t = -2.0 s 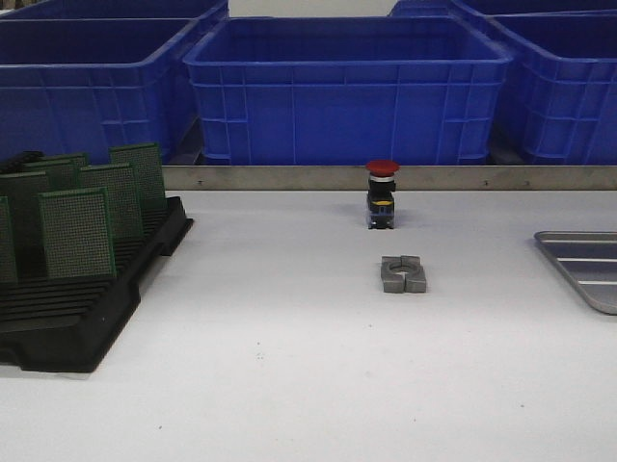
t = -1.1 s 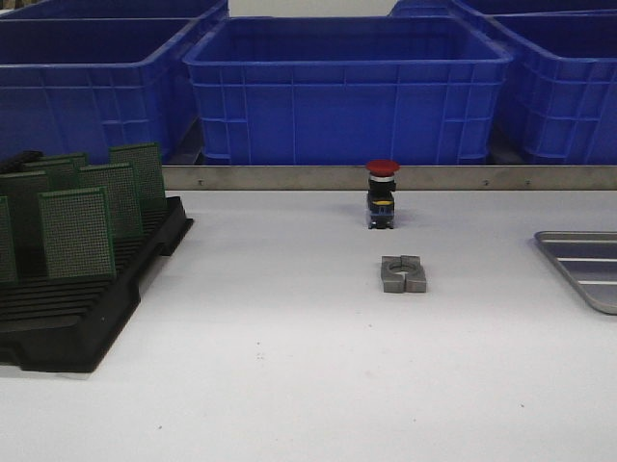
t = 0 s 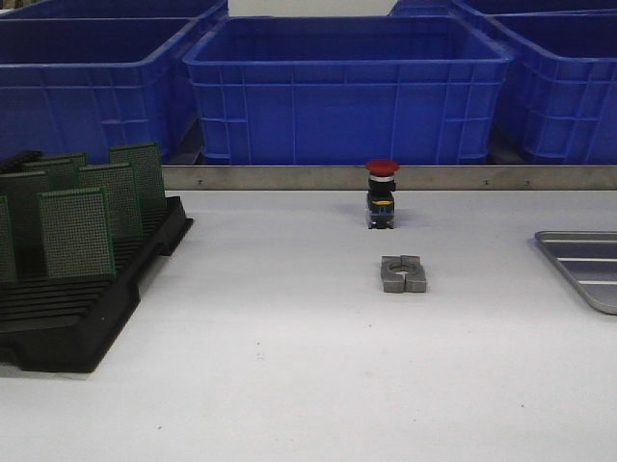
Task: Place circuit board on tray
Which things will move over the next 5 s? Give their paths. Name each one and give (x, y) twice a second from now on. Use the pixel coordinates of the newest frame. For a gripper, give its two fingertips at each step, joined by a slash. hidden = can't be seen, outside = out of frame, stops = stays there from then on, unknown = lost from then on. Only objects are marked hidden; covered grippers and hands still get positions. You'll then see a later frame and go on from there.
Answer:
green circuit board: (77, 234) (77, 234) (77, 234) (77, 234) (77, 234) (90, 222) (153, 165) (216, 107) (274, 73) (324, 75) (374, 78)
robot's left gripper: outside outside outside (54, 180)/(36, 225) (75, 212)/(62, 255) (85, 248)/(73, 286) (69, 268)/(68, 271) (138, 153)/(137, 154) (345, 142)/(345, 143) (405, 158)/(405, 158) (405, 158)/(405, 158)

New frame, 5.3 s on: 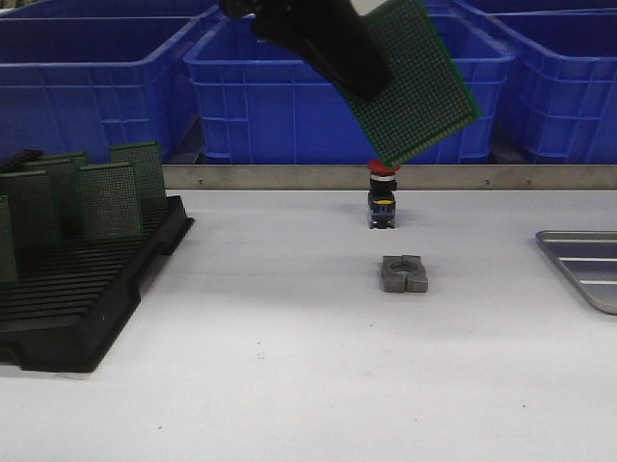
green circuit board: (404, 79) (404, 79) (404, 79) (404, 79) (404, 79) (404, 80) (420, 71) (552, 92) (615, 182) (615, 239) (611, 259)
robot's left gripper: (405, 158)/(405, 158) (405, 158)/(405, 158) (405, 158)/(405, 158) (405, 158)/(405, 158) (405, 158)/(405, 158) (405, 157)/(405, 158) (399, 145)/(414, 172) (401, 143)/(419, 170) stops
robot's right gripper: outside outside outside (472, 76)/(484, 73) (394, 119)/(403, 117) (380, 119)/(381, 119) (383, 114)/(383, 114) (566, 85)/(567, 85) outside (602, 265)/(603, 265) (595, 251)/(612, 267)

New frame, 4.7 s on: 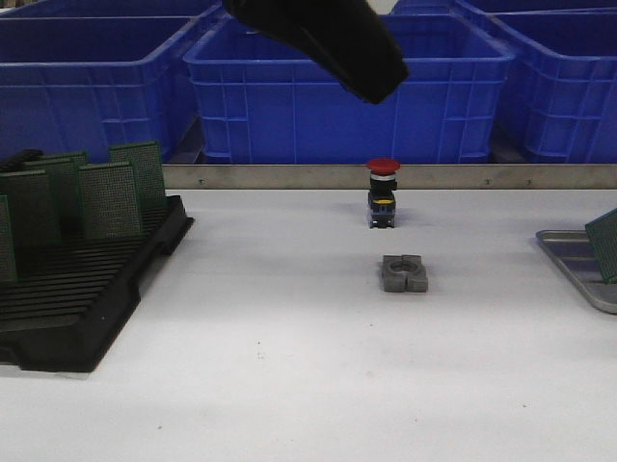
green circuit board: (615, 243) (607, 270) (605, 275) stops
green circuit board: (110, 201) (110, 201) (110, 201) (110, 201) (110, 201) (110, 201) (109, 201) (105, 203) (136, 141) (206, 107) (273, 115)
robot's left gripper: (402, 143)/(420, 169) (402, 143)/(420, 169) (392, 141)/(406, 171) (213, 108)/(199, 151) (118, 154)/(108, 194) (124, 176)/(111, 217) (123, 214)/(108, 253) (113, 234)/(112, 236) (162, 162)/(162, 162) (212, 142)/(213, 142) (314, 160)/(315, 161)
robot's right gripper: (601, 258)/(603, 259) (590, 245)/outside stops

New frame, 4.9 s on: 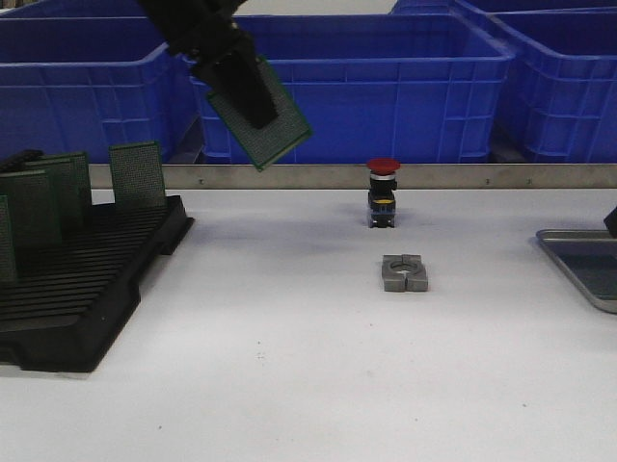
green circuit board: (258, 114) (333, 118) (368, 117) (372, 115) (372, 115) (372, 115) (370, 118) (375, 115) (411, 111) (505, 164) (598, 217)
robot's left gripper: (286, 154)/(286, 155) (387, 173)/(388, 173) (400, 169)/(400, 169) (401, 168)/(401, 169) (401, 168)/(401, 169) (401, 168)/(401, 169) (400, 172)/(400, 173) (393, 163)/(409, 177) (389, 158)/(418, 182) (390, 158)/(419, 182) (393, 156)/(424, 179)
robot's right gripper: (587, 242)/outside (582, 235)/(615, 269) (501, 144)/(512, 163) (435, 137)/(437, 135) (397, 144)/(398, 140) (386, 146)/(386, 142) (369, 151)/(369, 151) (368, 150)/(368, 150) (419, 122)/(419, 122) (599, 162)/(600, 163) (613, 244)/(613, 245)

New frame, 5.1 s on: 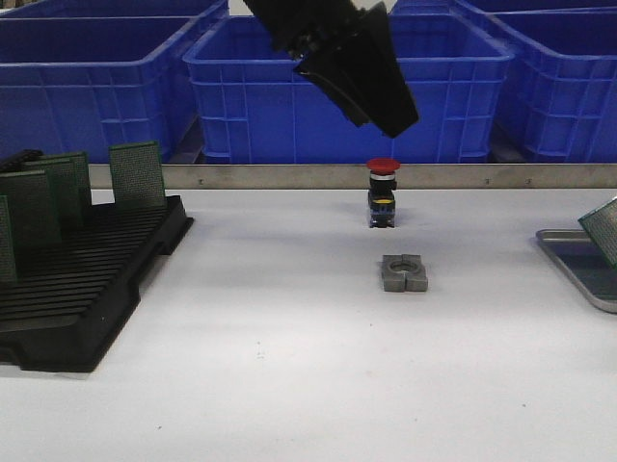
green circuit board: (615, 228) (611, 252) (604, 276) stops
robot's left gripper: (393, 156)/(424, 179) (394, 156)/(424, 179) (394, 156)/(424, 179) (399, 154)/(431, 176) (376, 23)/(429, 28) outside outside outside outside outside outside
robot's right gripper: (615, 246)/(615, 247) (614, 259)/(615, 260) (604, 245)/outside (602, 242)/outside (595, 139)/outside outside outside outside outside outside outside

